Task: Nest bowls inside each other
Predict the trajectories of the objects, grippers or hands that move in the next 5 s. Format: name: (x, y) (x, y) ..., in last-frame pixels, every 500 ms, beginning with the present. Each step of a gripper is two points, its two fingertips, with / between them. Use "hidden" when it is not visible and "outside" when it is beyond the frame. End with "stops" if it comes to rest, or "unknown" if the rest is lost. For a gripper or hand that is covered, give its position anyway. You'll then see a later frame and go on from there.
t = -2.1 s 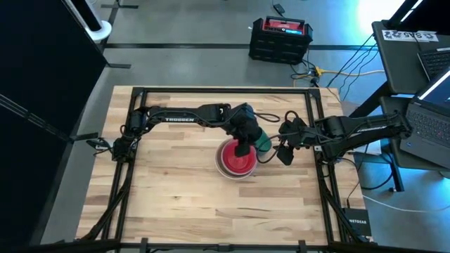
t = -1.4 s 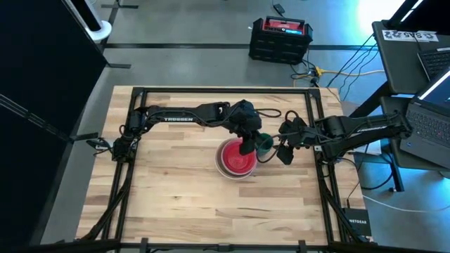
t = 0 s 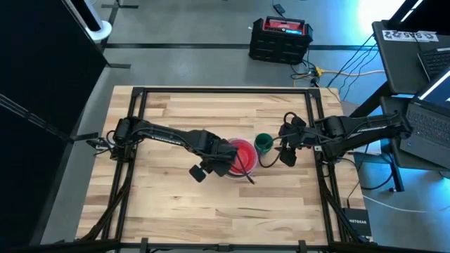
red bowl: (240, 156) (240, 156) (240, 154) (232, 143) (225, 136) (221, 134) (219, 135) (219, 135) (219, 134) hidden (218, 134)
light green bowl: (239, 157) (239, 157) (240, 156) (232, 146) (225, 140) (221, 138) stops
wide beige bowl: (237, 159) (237, 159) (238, 157) (230, 149) (224, 143) (221, 142) stops
robot's left gripper: (218, 163)/(215, 166) (220, 162)/(217, 165) (221, 165)/(220, 166) (219, 162)/(219, 163) (219, 158)/(219, 158) (219, 158)/(219, 159) (219, 157)/(219, 161) (224, 155)/(223, 159) (228, 150)/(228, 153) (232, 145)/(232, 145) (202, 127)/(202, 127)
robot's right gripper: (275, 149)/(279, 139) (275, 149)/(279, 139) (275, 149)/(279, 139) (275, 149)/(279, 139) (275, 149)/(279, 139) (276, 149)/(279, 139) (276, 149)/(279, 139) (275, 149)/(279, 139) (263, 152)/(265, 141) (246, 125)/(246, 125) (252, 114)/(252, 114)

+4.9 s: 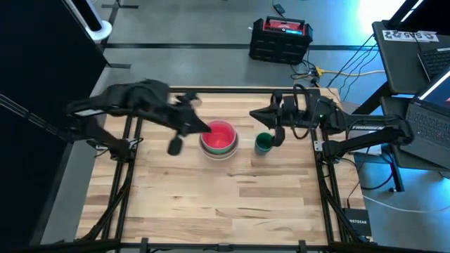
robot's left gripper: (212, 131)/(212, 131) (179, 130)/(179, 130) (185, 151)/(185, 151) (185, 151)/(185, 151) (185, 150)/(185, 150) (185, 150)/(185, 150) (186, 148)/(186, 148) (186, 149)/(186, 149) (177, 146)/(177, 146) (170, 146)/(170, 146) (173, 148)/(173, 148)
robot's right gripper: (250, 114)/(250, 114) (266, 124)/(266, 124) (267, 142)/(267, 142) (272, 148)/(272, 148) (273, 140)/(273, 140) (279, 141)/(279, 141) (278, 144)/(278, 144) stops

